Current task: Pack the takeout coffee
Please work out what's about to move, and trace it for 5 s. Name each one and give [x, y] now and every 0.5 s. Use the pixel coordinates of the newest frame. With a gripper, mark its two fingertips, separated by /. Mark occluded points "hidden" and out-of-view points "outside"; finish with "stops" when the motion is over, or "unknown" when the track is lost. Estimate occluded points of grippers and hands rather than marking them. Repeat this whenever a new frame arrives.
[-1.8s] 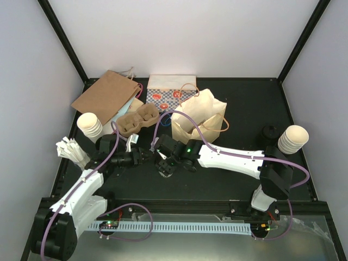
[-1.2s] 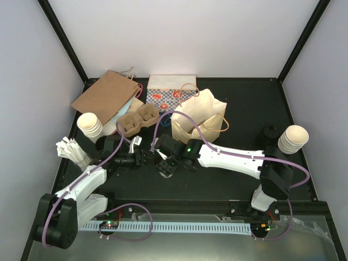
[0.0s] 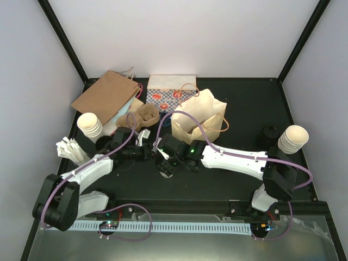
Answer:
robot's left gripper: [159, 154]/[163, 153] [155, 159]/[162, 158] [158, 163]/[164, 161] [156, 161]/[163, 159] [148, 156]/[160, 155] [149, 155]/[165, 163] [153, 158]/[170, 170] [155, 158]/[172, 170] [158, 156]/[175, 165] stops
robot's right gripper: [161, 169]/[170, 157] [160, 169]/[170, 157] [160, 169]/[170, 155] [163, 169]/[176, 151] [169, 167]/[185, 151] [171, 167]/[188, 155] [178, 165]/[189, 161] [177, 162]/[183, 160] stops

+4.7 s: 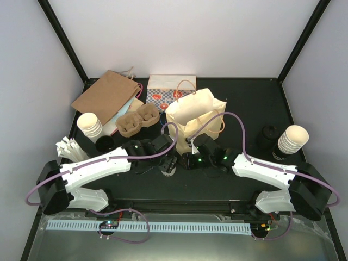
robot's left gripper: [160, 156]/[174, 163] [161, 156]/[175, 163] [161, 155]/[175, 163] [162, 155]/[175, 162] [162, 155]/[176, 162] [165, 155]/[178, 163] [165, 155]/[179, 164] [162, 149]/[180, 160] [138, 139]/[157, 144] [127, 141]/[147, 144] [126, 141]/[146, 145]
robot's right gripper: [177, 161]/[181, 161] [177, 161]/[181, 161] [177, 160]/[180, 159] [177, 155]/[180, 154] [177, 154]/[181, 153] [180, 156]/[183, 155] [188, 160]/[194, 158] [186, 161]/[199, 154] [169, 165]/[184, 151] [166, 166]/[178, 152] [167, 168]/[179, 154]

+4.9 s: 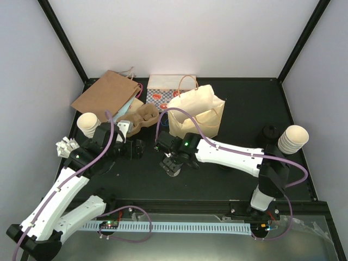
white coffee cup with black lid: [173, 164] [173, 164] [173, 163] [176, 140] [183, 106] [199, 96] [203, 100] [205, 108] [207, 121] [192, 142] [180, 164]
cream paper bag with orange handles: [195, 119] [195, 119] [195, 119] [195, 119] [195, 119] [194, 119] [194, 120] [195, 123] [196, 126] [188, 133] [179, 156]
brown pulp cup carrier: hidden hidden hidden hidden hidden hidden hidden [195, 131] [196, 132] [187, 139] [180, 157]
robot's left gripper: [126, 142]/[146, 145] [126, 142]/[146, 145] [126, 142]/[145, 145] [127, 141]/[146, 144] [135, 131]/[153, 134] [148, 111]/[166, 114] [167, 94]/[181, 101] [176, 97]/[185, 102] [187, 112]/[187, 112] [180, 119]/[180, 119] [166, 137]/[166, 137]
robot's right gripper: [167, 167]/[178, 154] [166, 166]/[177, 153] [168, 166]/[178, 153] [170, 147]/[183, 135] [185, 115]/[202, 102] [199, 94]/[219, 86] [200, 104]/[218, 96] [202, 112]/[219, 103] [205, 124]/[221, 115] [191, 149]/[204, 136] [178, 176]/[185, 159]

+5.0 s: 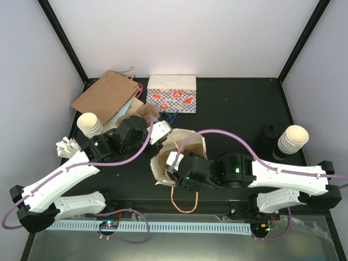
white coffee cup with black lid: [179, 165] [185, 162] [185, 160] [178, 165] [177, 171] [184, 169] [190, 171] [187, 176] [183, 174] stops
cream paper bag with orange handles: [178, 157] [176, 160] [177, 159] [177, 160] [179, 165] [181, 170] [184, 173] [184, 174] [183, 175] [182, 174] [181, 171]
brown pulp cup carrier: [179, 158] [178, 160] [178, 157] [178, 157] [180, 161] [183, 164] [185, 166] hidden hidden hidden hidden
robot's left gripper: [165, 137]/[165, 137] [162, 141]/[162, 141] [160, 140]/[160, 140] [159, 141]/[159, 141] [164, 151]/[164, 151] [170, 159]/[170, 159] [174, 164]/[174, 164] [175, 168]/[175, 168] [173, 168]/[173, 168] [174, 171]/[174, 171] [174, 171]/[174, 171]
robot's right gripper: [176, 178]/[184, 160] [174, 170]/[182, 153] [177, 170]/[182, 152] [178, 175]/[180, 157] [180, 187]/[180, 170] [187, 181]/[189, 164] [193, 188]/[195, 170] [193, 191]/[193, 174] [185, 190]/[185, 173] [182, 182]/[183, 167] [179, 177]/[180, 163]

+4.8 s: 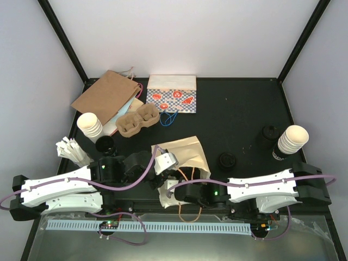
cream paper bag with orange handles: [181, 172] [180, 170] [183, 172] [184, 174] [185, 176] [186, 177] [188, 179] [185, 179] [185, 178] [188, 174] [184, 155]
robot's left gripper: [174, 171]/[174, 171] [171, 170]/[171, 170] [172, 171]/[172, 171] [174, 170]/[174, 170] [173, 172]/[173, 172] [178, 174]/[178, 174] [178, 176]/[178, 176] [178, 177]/[178, 177] [178, 173]/[178, 173] [178, 159]/[178, 159] [177, 142]/[177, 142]
robot's right gripper: [180, 178]/[181, 163] [178, 177]/[178, 164] [180, 177]/[181, 162] [175, 180]/[175, 165] [172, 182]/[172, 167] [177, 185]/[176, 170] [177, 185]/[176, 171] [176, 181]/[175, 167] [176, 180]/[175, 165] [179, 181]/[177, 165] [176, 171]/[175, 155]

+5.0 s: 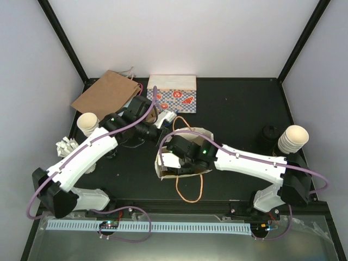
cream paper bag with orange handles: [184, 154] [187, 155] [187, 157] [187, 157] [188, 156] [186, 162] [187, 169] [186, 168] [185, 163] [185, 160] [185, 157]
robot's left gripper: [178, 141]/[178, 141] [178, 141]/[178, 141] [179, 142]/[179, 142] [180, 141]/[180, 141] [177, 137]/[177, 137] [174, 142]/[175, 143] [177, 148]/[177, 148] [176, 150]/[176, 150] [166, 124]/[176, 137] [154, 108]/[170, 124] [133, 98]/[152, 106]
robot's right gripper: [176, 171]/[175, 155] [178, 174]/[176, 158] [178, 177]/[176, 161] [179, 177]/[176, 161] [179, 173]/[177, 157] [178, 173]/[175, 157] [179, 179]/[176, 163] [177, 180]/[174, 164] [178, 177]/[176, 161] [177, 174]/[175, 158] [177, 173]/[175, 157]

